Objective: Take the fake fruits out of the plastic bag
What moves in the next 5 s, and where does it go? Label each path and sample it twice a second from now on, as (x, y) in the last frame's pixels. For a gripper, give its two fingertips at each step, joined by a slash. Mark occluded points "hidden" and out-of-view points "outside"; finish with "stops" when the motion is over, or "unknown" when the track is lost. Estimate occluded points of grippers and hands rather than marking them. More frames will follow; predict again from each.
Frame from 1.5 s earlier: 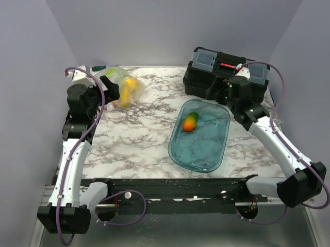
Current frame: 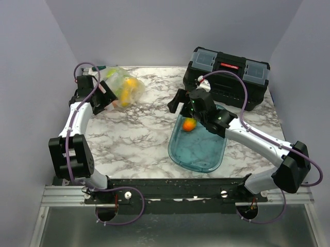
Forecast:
clear plastic bag of fake fruits: (122, 88) (128, 93) (134, 98) (139, 103) (138, 109) (137, 112) (137, 112) (139, 114) (141, 115) stops
robot's left gripper: (104, 108)/(116, 98) (120, 102)/(120, 102) (135, 104)/(135, 104) (147, 120)/(148, 120) (136, 125)/(149, 123) (117, 108)/(133, 105) (117, 116)/(130, 116) (118, 119)/(130, 118) (124, 122)/(128, 122) (129, 120)/(129, 120) (131, 119)/(132, 119)
robot's right gripper: (169, 104)/(185, 108) (170, 105)/(186, 109) (168, 109)/(184, 113) (163, 111)/(179, 114) (154, 113)/(169, 114) (140, 126)/(152, 125) (149, 133)/(149, 133) (152, 135)/(152, 135) (150, 124)/(156, 123) (141, 117)/(149, 116) (137, 114)/(148, 114)

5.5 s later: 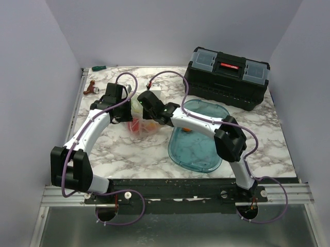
robot's left gripper: (132, 119)/(132, 119) (129, 118)/(130, 118) (127, 117)/(127, 117) (127, 111)/(142, 116) (127, 115)/(141, 120) (133, 115)/(133, 115) (134, 115)/(134, 115) (134, 116)/(135, 116) (131, 115)/(131, 115) (124, 113)/(124, 113) (122, 113)/(122, 113)
robot's right gripper: (145, 113)/(145, 113) (147, 111)/(147, 111) (145, 110)/(145, 110) (145, 113)/(145, 113) (145, 108)/(145, 108) (145, 108)/(151, 110) (147, 110)/(156, 111) (144, 116)/(150, 117) (146, 115)/(146, 115) (157, 110)/(157, 110) (158, 110)/(158, 110)

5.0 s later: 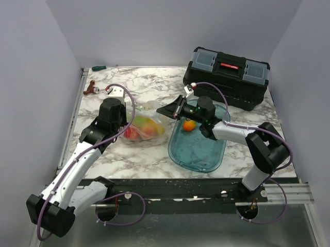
clear plastic bag of fake fruits: (145, 122) (143, 125) (141, 126) (141, 126) (141, 125) (139, 123) (139, 124) (137, 125) (137, 123) stops
robot's left gripper: (122, 113)/(122, 113) (120, 102)/(136, 104) (130, 111)/(142, 115) (138, 115)/(140, 115) (121, 110)/(121, 110) (111, 109)/(112, 109) (114, 109)/(114, 109) (115, 109)/(115, 109) (115, 109)/(115, 109) (114, 109)/(114, 109) (111, 108)/(129, 109)
robot's right gripper: (158, 110)/(158, 110) (158, 111)/(158, 111) (156, 111)/(156, 111) (155, 110)/(155, 110) (157, 108)/(157, 108) (161, 103)/(165, 106) (149, 113)/(160, 104) (151, 119)/(160, 107) (150, 102)/(150, 102) (166, 97)/(166, 97) (162, 97)/(162, 97)

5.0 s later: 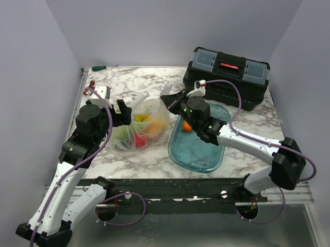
clear plastic bag of fake fruits: (140, 122) (140, 122) (141, 122) (137, 117) (132, 112) (129, 111) (126, 114) (127, 119) (130, 119) stops
robot's left gripper: (111, 108)/(130, 108) (122, 96)/(143, 102) (122, 87)/(140, 92) (128, 88)/(130, 88) (99, 99)/(99, 99) (85, 91)/(85, 91) (106, 105)/(106, 105) (127, 125)/(127, 126) (128, 128)/(128, 128) (128, 130)/(128, 130) (128, 132)/(128, 132)
robot's right gripper: (162, 96)/(162, 96) (161, 95)/(161, 95) (163, 95)/(163, 95) (163, 95)/(163, 95) (158, 76)/(158, 76) (144, 51)/(144, 51) (144, 64)/(146, 65) (152, 91)/(164, 95) (143, 96)/(156, 102) (137, 111)/(149, 115) (145, 113)/(153, 116)

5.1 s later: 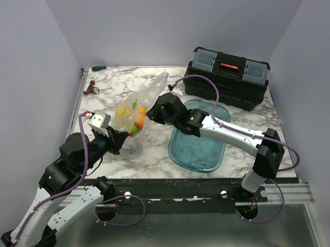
clear plastic bag of fake fruits: (132, 118) (132, 121) (131, 125) (131, 126) (132, 127) (132, 128) (133, 129) (135, 130) (135, 130) (135, 128) (134, 126)
robot's left gripper: (128, 132)/(128, 132) (113, 117)/(130, 125) (130, 102)/(149, 109) (129, 109)/(146, 116) (128, 110)/(129, 110) (108, 103)/(109, 103) (100, 104)/(100, 104) (93, 103)/(93, 103) (99, 102)/(99, 102) (112, 103)/(112, 103) (114, 103)/(114, 103)
robot's right gripper: (148, 114)/(151, 115) (149, 118)/(149, 118) (149, 115)/(149, 115) (150, 116)/(150, 116) (150, 115)/(150, 115) (167, 125)/(167, 125) (183, 123)/(183, 123) (184, 122)/(184, 122) (181, 123)/(184, 124) (167, 109)/(182, 108) (147, 112)/(152, 108)

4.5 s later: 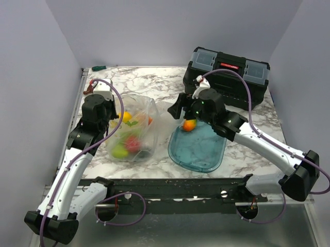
robot's left gripper: (112, 103)/(112, 103) (114, 103)/(114, 103) (114, 103)/(114, 103) (114, 103)/(114, 103) (116, 103)/(116, 103) (117, 103)/(117, 103) stops
robot's right gripper: (168, 110)/(182, 109) (146, 111)/(154, 107) (130, 149)/(130, 149) (137, 162)/(138, 159) (123, 183)/(133, 164) (124, 174)/(138, 155) (131, 161)/(148, 145) (126, 161)/(142, 143) (150, 112)/(169, 105) (150, 117)/(167, 110) (163, 95)/(164, 95)

